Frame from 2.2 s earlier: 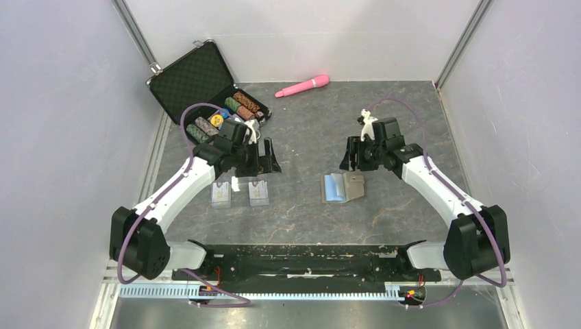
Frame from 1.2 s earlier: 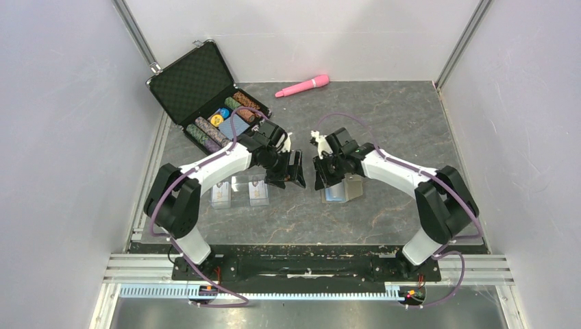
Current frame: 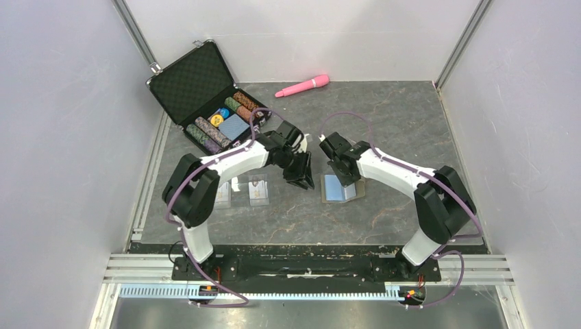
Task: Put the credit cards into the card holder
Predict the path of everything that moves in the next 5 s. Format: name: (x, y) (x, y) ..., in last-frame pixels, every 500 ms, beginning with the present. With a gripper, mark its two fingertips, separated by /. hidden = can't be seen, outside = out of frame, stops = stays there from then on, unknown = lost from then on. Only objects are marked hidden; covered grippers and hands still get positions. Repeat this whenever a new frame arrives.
robot's left gripper: (309, 188)/(314, 187) (334, 190)/(334, 190) (333, 180)/(336, 180) (335, 180)/(338, 180) (328, 186)/(328, 186) (322, 190)/(325, 190) (323, 180)/(323, 180) (317, 182)/(317, 182) (318, 182)/(320, 182) (325, 172)/(332, 170) (322, 161)/(332, 159)
robot's right gripper: (351, 181)/(351, 181) (356, 197)/(356, 197) (343, 194)/(343, 194) (340, 192)/(340, 192) (341, 184)/(341, 184) (333, 179)/(333, 179) (323, 186)/(323, 186) (332, 195)/(332, 195) (337, 199)/(337, 199) stops

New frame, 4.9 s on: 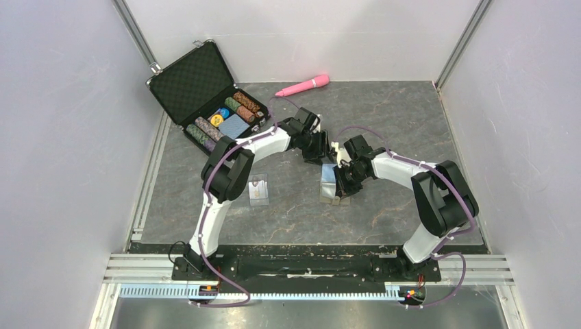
card holder wallet with blue sleeves: (335, 184) (334, 187) (333, 193) (330, 192) stops
robot's left gripper: (322, 163)/(332, 161) (322, 165)/(325, 164) (307, 192)/(307, 192) (301, 210)/(301, 210) (290, 206)/(301, 208) (288, 181)/(306, 181) (264, 171)/(282, 166) (256, 179)/(273, 174) (244, 194)/(259, 188) (256, 192)/(261, 189) (255, 192)/(265, 188)
robot's right gripper: (336, 199)/(336, 199) (339, 200)/(339, 200) (350, 199)/(350, 199) (341, 185)/(341, 185) (344, 182)/(344, 182) (345, 192)/(346, 192) (339, 170)/(340, 170) (333, 171)/(335, 170) (299, 174)/(301, 173) (269, 185)/(274, 185) (270, 187)/(272, 187)

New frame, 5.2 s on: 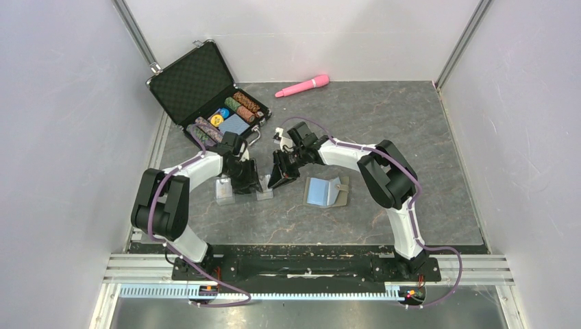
white credit card: (263, 185) (263, 185) (264, 185) (264, 185) (264, 185) (264, 185) (265, 185) (265, 185) (265, 185) (267, 179) (286, 160)
robot's left gripper: (251, 194)/(261, 191) (257, 193)/(257, 193) (257, 193)/(259, 193) (258, 193)/(258, 193) (257, 192)/(260, 191) (258, 192)/(259, 192) (260, 188)/(262, 188) (261, 187)/(264, 187) (268, 182)/(270, 181) (266, 179)/(266, 179) (290, 159)/(290, 159)
robot's right gripper: (269, 187)/(272, 187) (269, 187)/(272, 187) (269, 187)/(272, 187) (270, 187)/(272, 187) (270, 187)/(272, 187) (270, 187)/(272, 187) (270, 187)/(272, 188) (271, 187)/(274, 188) (271, 187)/(274, 188) (274, 177)/(284, 177) (307, 160)/(315, 160)

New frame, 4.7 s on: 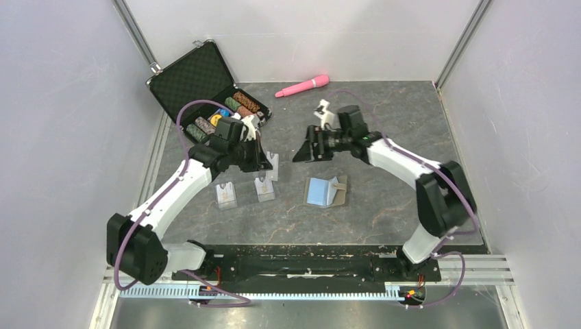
white credit card: (271, 166) (301, 155) (304, 153) (310, 162) (323, 179) (334, 191) (333, 193) (330, 193) (329, 190) (326, 188) (322, 187)
robot's left gripper: (272, 167)/(272, 167) (300, 156)/(300, 156) (303, 154)/(303, 154) (298, 162)/(303, 158) (297, 187)/(308, 185) (303, 196)/(305, 195) (303, 197)/(303, 197) (303, 198)/(303, 198) (303, 198)/(303, 198) (304, 201)/(304, 201) (304, 203)/(304, 203)
robot's right gripper: (293, 160)/(304, 160) (308, 163)/(311, 164) (308, 156)/(308, 156) (308, 160)/(308, 160) (327, 185)/(327, 185) (337, 192)/(337, 192) (335, 193)/(335, 193) (331, 195)/(331, 195) (331, 191)/(331, 191) (328, 189)/(328, 189) (322, 190)/(322, 190)

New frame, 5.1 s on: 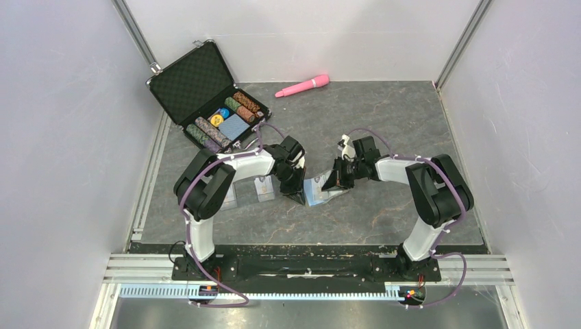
robot's left gripper: (304, 203)/(304, 203) (304, 203)/(304, 203) (304, 203)/(304, 203) (304, 203)/(304, 203) (304, 203)/(304, 203) (304, 203)/(304, 203) (304, 203)/(304, 203) (306, 202)/(306, 202) (297, 195)/(308, 196) (304, 188)/(314, 187) (313, 187)/(319, 186)

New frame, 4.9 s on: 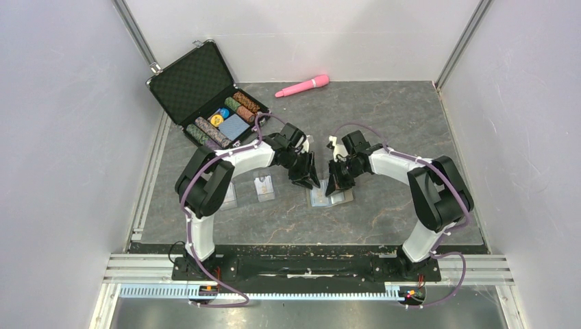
robot's right gripper: (326, 194)/(326, 194) (328, 198)/(328, 198) (328, 198)/(328, 198) (328, 198)/(328, 198) (328, 198)/(328, 198) (328, 198)/(328, 198) (328, 198)/(328, 198) (327, 198)/(327, 198) (321, 192)/(324, 192) (322, 170)/(327, 171) (329, 173)/(329, 173)

